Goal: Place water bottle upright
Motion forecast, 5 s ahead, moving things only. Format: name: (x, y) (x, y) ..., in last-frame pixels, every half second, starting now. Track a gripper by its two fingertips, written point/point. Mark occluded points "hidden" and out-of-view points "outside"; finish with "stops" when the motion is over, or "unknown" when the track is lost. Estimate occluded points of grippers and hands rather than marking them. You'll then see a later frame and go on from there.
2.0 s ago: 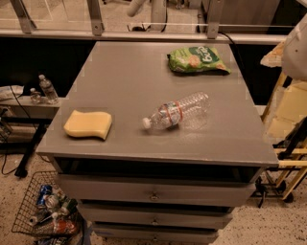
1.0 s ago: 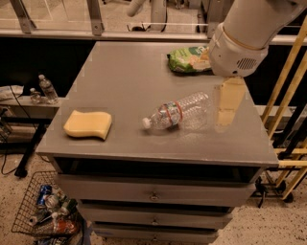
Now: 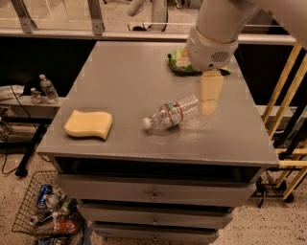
clear plastic water bottle: (177, 111) (177, 111) (177, 111) (177, 111) (177, 111) (177, 111) (177, 111) (179, 111) (182, 109) (192, 100) (201, 90)
robot gripper: (206, 121)/(178, 66) (195, 120)/(165, 69) (188, 126)/(158, 76) (184, 135)/(153, 91) (185, 138)/(154, 97) (186, 138)/(157, 99) (183, 134)/(159, 101) (179, 128)/(165, 106) (181, 124)/(168, 104) (189, 113)/(179, 90) (198, 102)/(190, 77)

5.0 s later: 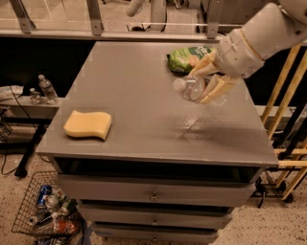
clear plastic water bottle: (201, 90) (200, 88) (201, 85) (206, 74) (205, 71) (203, 73) (203, 76) (204, 78) stops
robot gripper: (198, 102)/(190, 77) (196, 100)/(190, 73) (196, 96)/(191, 68) (197, 83)/(198, 56) (195, 78)/(199, 54) (192, 78)/(198, 57) (192, 78)/(201, 60) (194, 80)/(202, 63) (196, 82)/(203, 67) (194, 82)/(202, 66) (193, 81)/(201, 66)

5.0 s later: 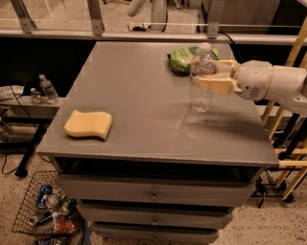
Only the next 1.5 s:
robot gripper: (193, 81)/(201, 66) (192, 89)/(205, 61) (198, 97)/(215, 54) (204, 99)/(221, 51)

